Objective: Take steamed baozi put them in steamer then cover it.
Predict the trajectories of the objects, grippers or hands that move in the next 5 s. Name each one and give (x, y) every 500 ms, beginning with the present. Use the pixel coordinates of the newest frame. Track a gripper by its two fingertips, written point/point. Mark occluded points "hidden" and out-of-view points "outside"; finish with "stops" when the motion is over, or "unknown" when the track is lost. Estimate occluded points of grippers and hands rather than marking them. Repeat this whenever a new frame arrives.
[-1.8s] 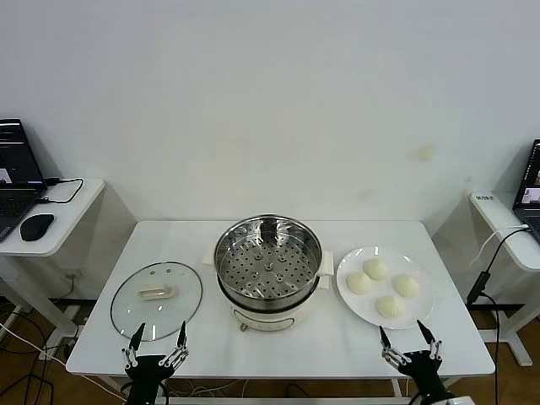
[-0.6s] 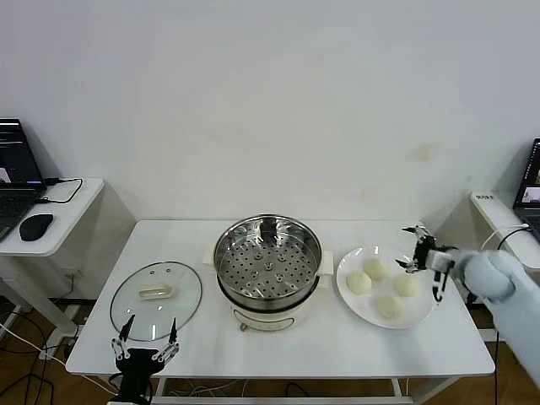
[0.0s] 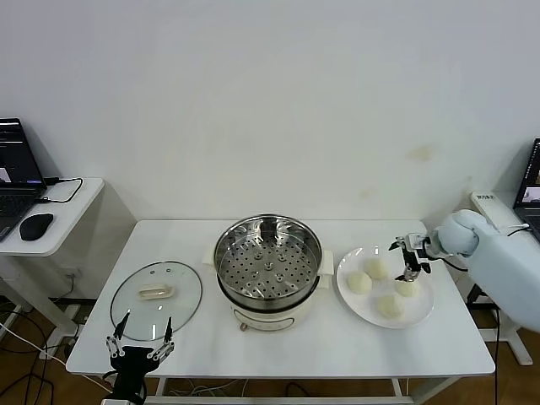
white baozi: (376, 268) (376, 268) (376, 268) (376, 268) (377, 258) (356, 229) (328, 205) (304, 218) (280, 232) (265, 240) (265, 240)
robot's left gripper: (128, 313)/(169, 317) (124, 311)/(166, 315) (124, 310)/(166, 314) (123, 310)/(165, 314) (122, 307)/(165, 312) (124, 303)/(167, 308) (115, 301)/(159, 305) (110, 300)/(155, 303) stops
robot's right gripper: (391, 252)/(396, 280) (383, 254)/(388, 280) (381, 258)/(386, 282) (380, 260)/(384, 278) (383, 247)/(386, 264) (368, 205)/(372, 224) (305, 194)/(314, 214) (266, 213)/(282, 228) (264, 227)/(281, 237) (256, 230)/(280, 242) (278, 208)/(301, 230)

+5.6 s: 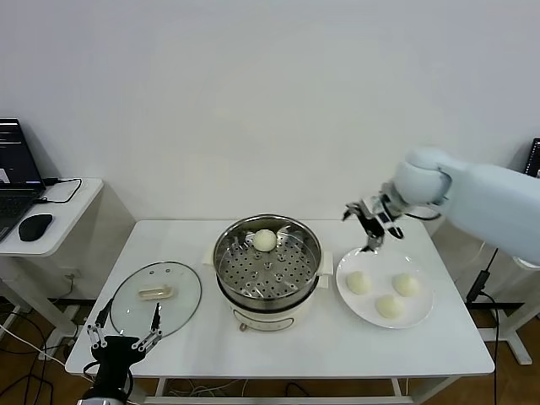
white baozi: (359, 283) (359, 283) (359, 283) (359, 282) (359, 279) (363, 266) (344, 240) (290, 223) (249, 246) (242, 260) (241, 262)
robot's left gripper: (111, 299)/(157, 303) (105, 301)/(152, 305) (101, 299)/(148, 303) (102, 299)/(148, 302) (101, 300)/(148, 303) (106, 296)/(152, 300) (112, 293)/(158, 298) (102, 292)/(150, 296) (97, 292)/(144, 295) (98, 291)/(145, 294) (99, 288)/(147, 292)
robot's right gripper: (356, 228)/(369, 258) (372, 253)/(382, 283) (363, 261)/(371, 288) (358, 267)/(365, 293) (359, 271)/(364, 292) (363, 258)/(369, 278) (350, 217)/(356, 240) (280, 212)/(285, 237) (246, 239)/(250, 262) (244, 245)/(249, 271) (266, 222)/(275, 252)

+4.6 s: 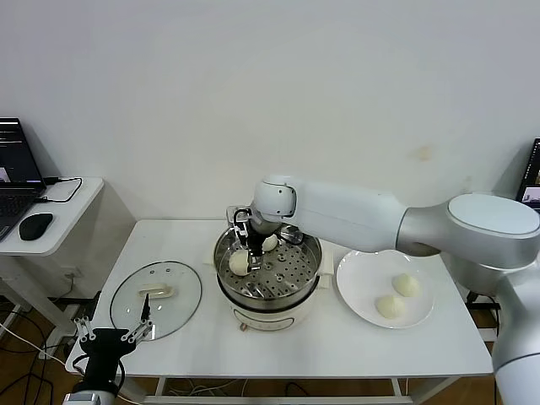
white baozi: (390, 306) (390, 306) (390, 306) (390, 306) (390, 306) (390, 306) (389, 303) (389, 300) (385, 269) (351, 230) (294, 236)
robot's right gripper: (245, 242)/(250, 271) (280, 219)/(290, 249) (361, 237)/(374, 268) (395, 271)/(408, 302) (397, 288)/(407, 318) (387, 290)/(395, 319) (386, 293)/(391, 315) (386, 290)/(391, 310) (383, 258)/(387, 279) (344, 212)/(350, 234) (281, 230)/(292, 252)

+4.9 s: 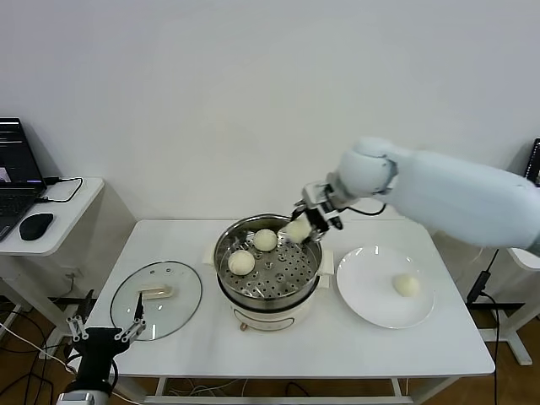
white baozi: (299, 230) (274, 260) (260, 279) (263, 282) stops
robot's left gripper: (92, 290)/(140, 293) (88, 289)/(137, 292) (90, 291)/(138, 293) (92, 290)/(140, 292) (92, 284)/(140, 288) (102, 284)/(149, 290) (101, 290)/(147, 296) (94, 290)/(142, 295) stops
robot's right gripper: (291, 224)/(301, 245) (257, 259)/(273, 277) (252, 277)/(272, 291) (253, 267)/(280, 287) (289, 225)/(307, 254) (369, 237)/(379, 268) (408, 265)/(415, 295) (411, 269)/(416, 297) (405, 269)/(408, 297) (405, 273)/(408, 295) (406, 273)/(407, 289)

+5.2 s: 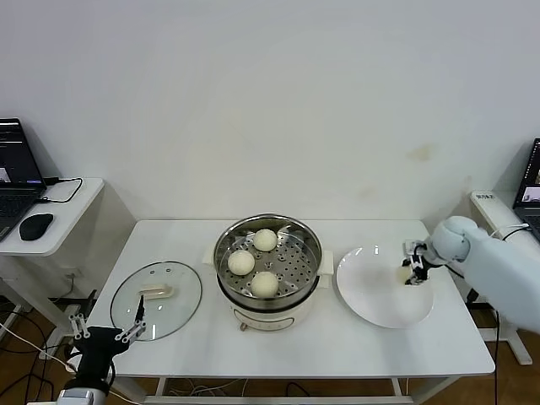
white baozi: (408, 274) (384, 238) (316, 225) (304, 240) (292, 256) (288, 262) stops
robot's left gripper: (94, 290)/(141, 296) (102, 286)/(148, 292) (100, 286)/(147, 291) (93, 286)/(141, 290) (97, 284)/(145, 289) (98, 283)/(146, 288) (104, 286)/(150, 291) (103, 292)/(148, 296) (120, 292)/(150, 310) (142, 287)/(153, 308) (147, 277)/(154, 297)
robot's right gripper: (406, 267)/(408, 283) (382, 231)/(384, 249) (316, 217)/(317, 237) (286, 242)/(286, 260) (288, 249)/(288, 269) (290, 231)/(286, 261) (299, 215)/(283, 243) (342, 221)/(313, 239) (428, 266)/(392, 269) (466, 298)/(426, 296) (482, 314)/(440, 310)

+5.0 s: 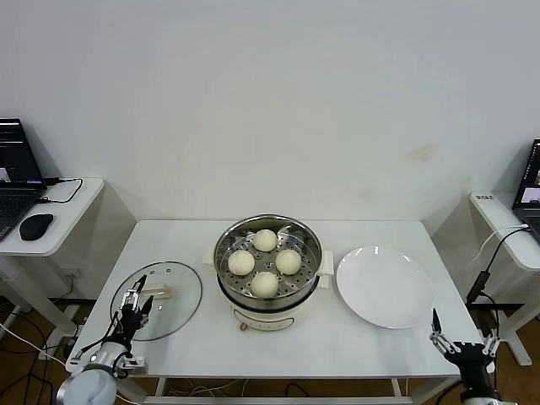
glass lid with cream handle: (156, 300) (156, 300) (156, 300) (156, 300) (148, 295) (140, 281) (132, 261) (179, 254) (223, 249) (255, 250) (267, 254)
robot's left gripper: (147, 277)/(154, 297) (151, 269)/(157, 290) (151, 265)/(157, 283) (153, 275)/(155, 281) (148, 274)/(149, 276) (129, 260)/(130, 261) (120, 231)/(121, 233) (162, 219)/(164, 221) (216, 216)/(217, 218) (255, 216)/(255, 219) (268, 221)/(268, 224)
robot's right gripper: (482, 314)/(440, 310) (487, 322)/(445, 317) (482, 324)/(440, 319) (478, 323)/(437, 319) (468, 320)/(428, 317) (457, 312)/(417, 313) (450, 310)/(410, 312) (439, 313)/(399, 316) (437, 316)/(397, 318) (435, 318)/(396, 321) (432, 319)/(392, 322)

